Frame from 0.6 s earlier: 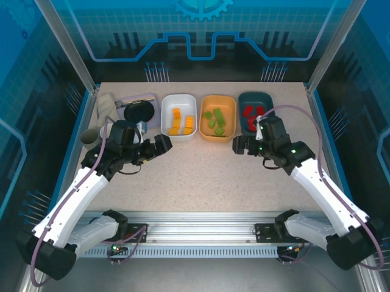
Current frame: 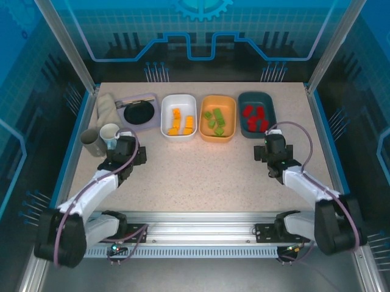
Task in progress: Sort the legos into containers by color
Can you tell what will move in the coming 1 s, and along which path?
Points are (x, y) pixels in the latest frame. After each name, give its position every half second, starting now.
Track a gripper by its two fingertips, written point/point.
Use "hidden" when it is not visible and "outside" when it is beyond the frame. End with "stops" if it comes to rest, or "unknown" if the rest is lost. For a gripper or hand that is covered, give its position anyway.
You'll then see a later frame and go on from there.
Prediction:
robot's left gripper: (116, 153)/(138, 150) (124, 139)/(144, 137) (124, 138)/(144, 137)
robot's right gripper: (261, 149)/(284, 148) (255, 138)/(275, 137) (253, 138)/(274, 135)

